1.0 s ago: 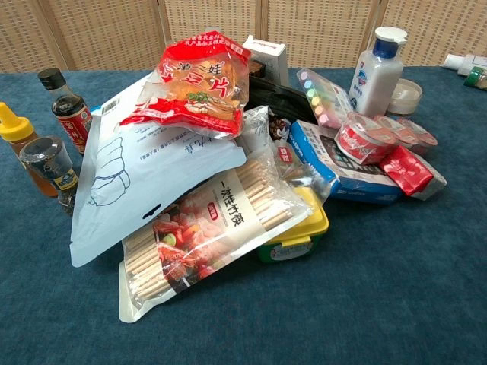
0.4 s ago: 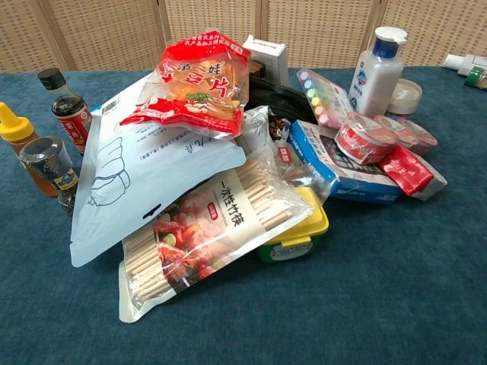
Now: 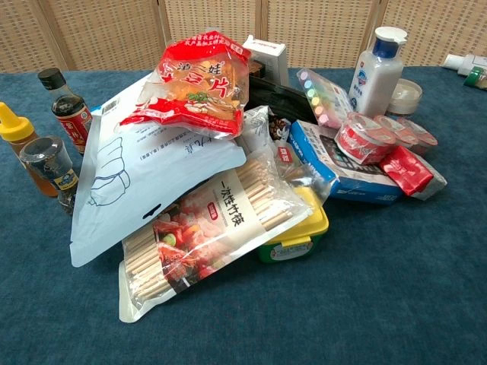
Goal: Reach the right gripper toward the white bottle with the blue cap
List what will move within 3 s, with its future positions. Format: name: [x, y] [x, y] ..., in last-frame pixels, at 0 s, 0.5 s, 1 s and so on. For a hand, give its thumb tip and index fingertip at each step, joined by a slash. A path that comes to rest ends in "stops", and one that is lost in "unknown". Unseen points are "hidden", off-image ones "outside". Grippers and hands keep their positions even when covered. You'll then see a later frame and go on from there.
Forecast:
white bottle with blue cap: [376, 78] [376, 78] [376, 78] [376, 78] [382, 74] [398, 42] [411, 4]
pack of pastel highlighters: [326, 100] [326, 100] [326, 100] [326, 100] [326, 100] [332, 103] [341, 106]
pack of red and pink cups: [384, 139] [384, 139] [384, 139] [384, 139] [388, 140] [394, 142] [394, 142]
right robot hand: outside [428, 97]/[431, 52] [389, 87]/[396, 41] [370, 86]/[383, 45] [368, 75]/[383, 43] [377, 64]/[394, 33] outside

